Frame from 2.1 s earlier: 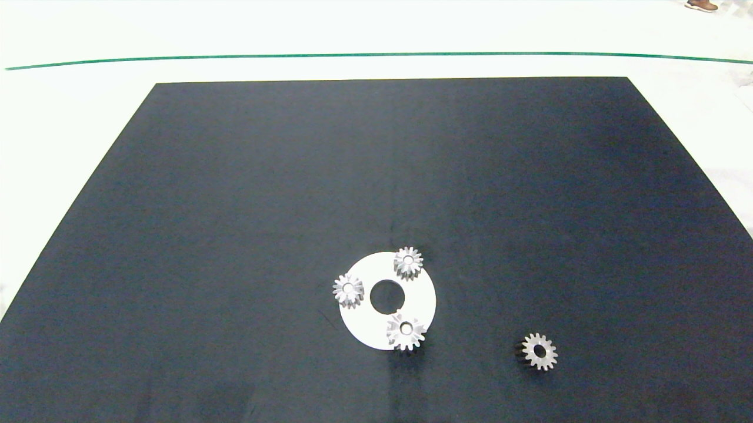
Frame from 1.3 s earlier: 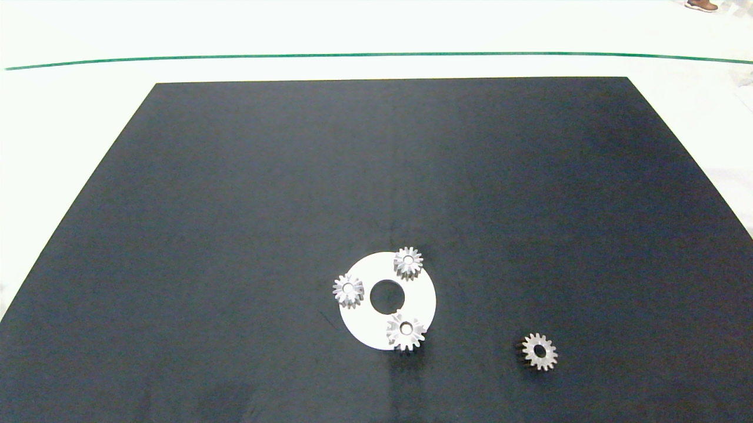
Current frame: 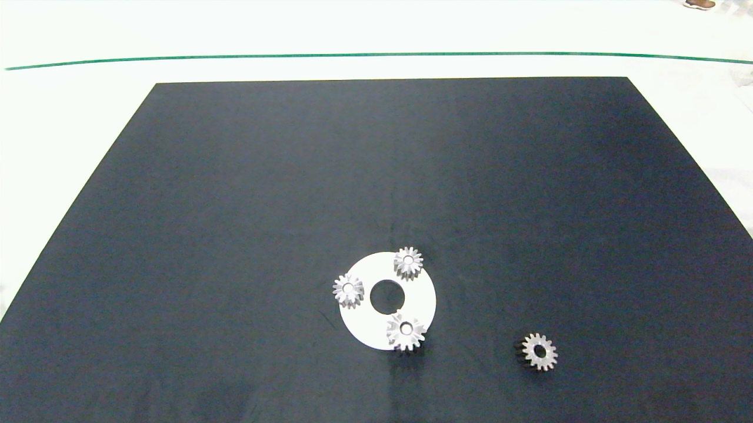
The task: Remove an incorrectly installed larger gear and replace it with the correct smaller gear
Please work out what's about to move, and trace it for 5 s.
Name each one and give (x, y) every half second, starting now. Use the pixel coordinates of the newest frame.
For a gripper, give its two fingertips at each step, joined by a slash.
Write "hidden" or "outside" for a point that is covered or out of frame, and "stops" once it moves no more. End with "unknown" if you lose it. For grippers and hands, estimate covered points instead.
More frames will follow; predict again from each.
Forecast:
robot's right gripper: outside outside outside (714, 335)/outside (591, 333)/(624, 251) (493, 316)/(522, 237) (423, 335)/(449, 248) (405, 362)/(428, 273) (408, 379)/(427, 292) (403, 375)/(422, 295) (401, 365)/(415, 297)

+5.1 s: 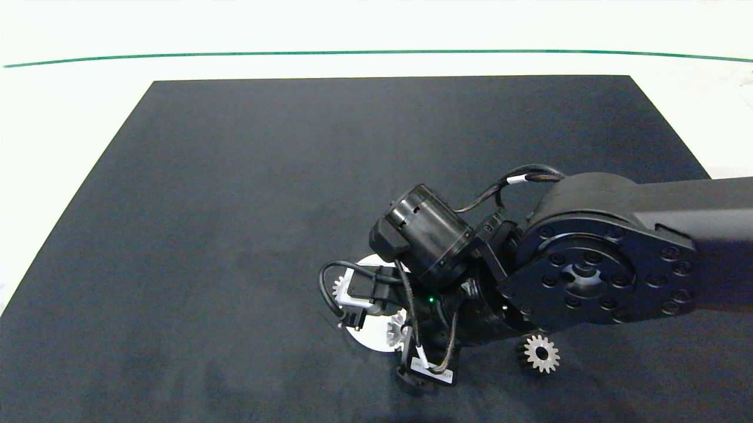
larger silver gear: (406, 333) (406, 333) (406, 333) (407, 330) (411, 323) (416, 311) (447, 288) (487, 269) (500, 274) (505, 277) (505, 280)
robot's right gripper: (399, 362)/(414, 297) (392, 353)/(404, 300) (396, 348)/(404, 307) (404, 340)/(409, 311) (404, 331)/(408, 309) (402, 322)/(407, 299) (446, 287)/(453, 266) (480, 272)/(489, 255) (490, 283)/(499, 266) (496, 285)/(505, 269) (496, 287)/(505, 271)

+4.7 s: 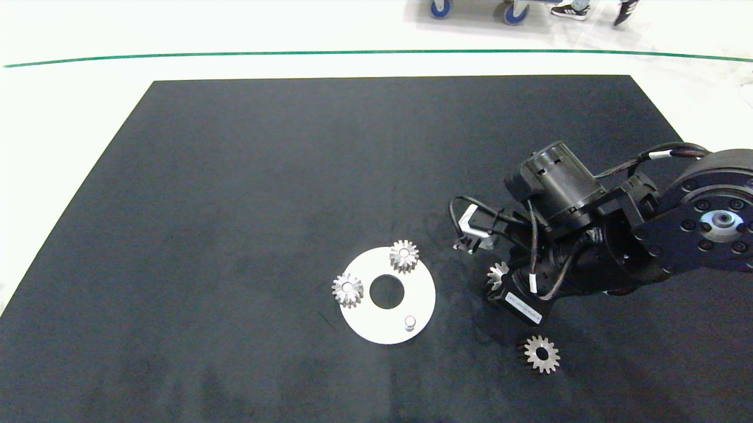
small silver gear: (540, 354) (540, 354) (540, 354) (540, 354) (540, 354) (540, 354) (540, 354) (540, 354) (539, 354) (538, 355) (509, 335)
robot's right gripper: (496, 286)/(505, 270) (496, 287)/(505, 271) (486, 312)/(516, 255) (503, 319)/(534, 255) (538, 380)/(561, 303) (516, 374)/(539, 308) (523, 373)/(541, 319) (527, 368)/(543, 326) (524, 366)/(536, 336) (527, 363)/(535, 343) (511, 344)/(519, 323)

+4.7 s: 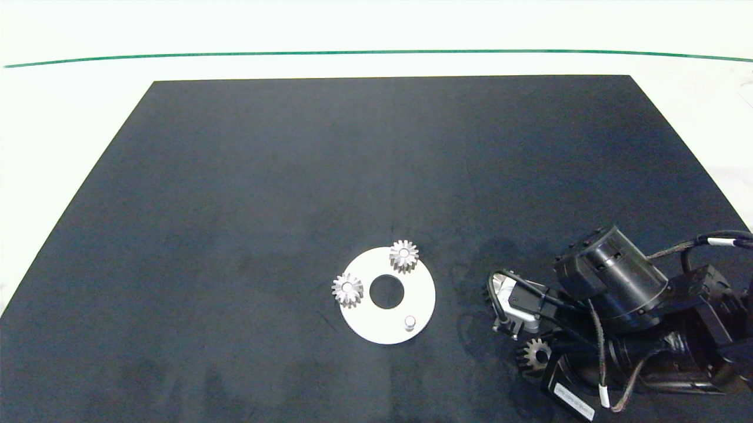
small silver gear: (538, 356) (494, 325) (451, 300) (418, 312) (412, 320) (413, 321) (414, 323) (415, 324) (410, 321) stops
robot's right gripper: (527, 362)/(535, 343) (496, 327)/(505, 307) (437, 304)/(447, 283) (407, 321)/(416, 300) (401, 326)/(410, 306) (400, 328)/(409, 308) (404, 329)/(413, 309) (408, 333)/(418, 312) (401, 326)/(411, 306) stops

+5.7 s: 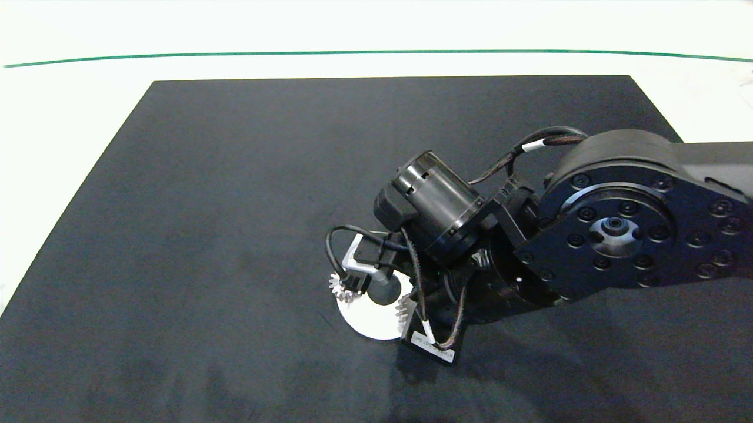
small silver gear: (413, 310) (410, 315) (404, 315) (402, 314) (386, 305) (389, 310) (393, 314) (396, 315) stops
robot's right gripper: (408, 318)/(415, 297) (405, 324)/(412, 303) (398, 323)/(405, 302) (397, 323)/(404, 302) (379, 315)/(388, 294) (379, 321)/(389, 300) (386, 326)/(395, 304) (380, 317)/(389, 297) (391, 322)/(399, 301) (390, 314)/(400, 294) (394, 321)/(403, 301)

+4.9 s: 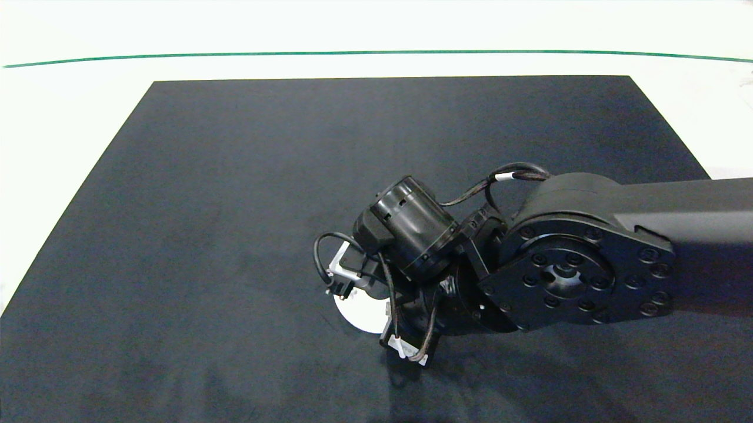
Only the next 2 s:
robot's right gripper: (393, 318)/(402, 299) (391, 319)/(400, 299) (385, 320)/(394, 300) (373, 346)/(405, 277) (407, 286)/(466, 228)

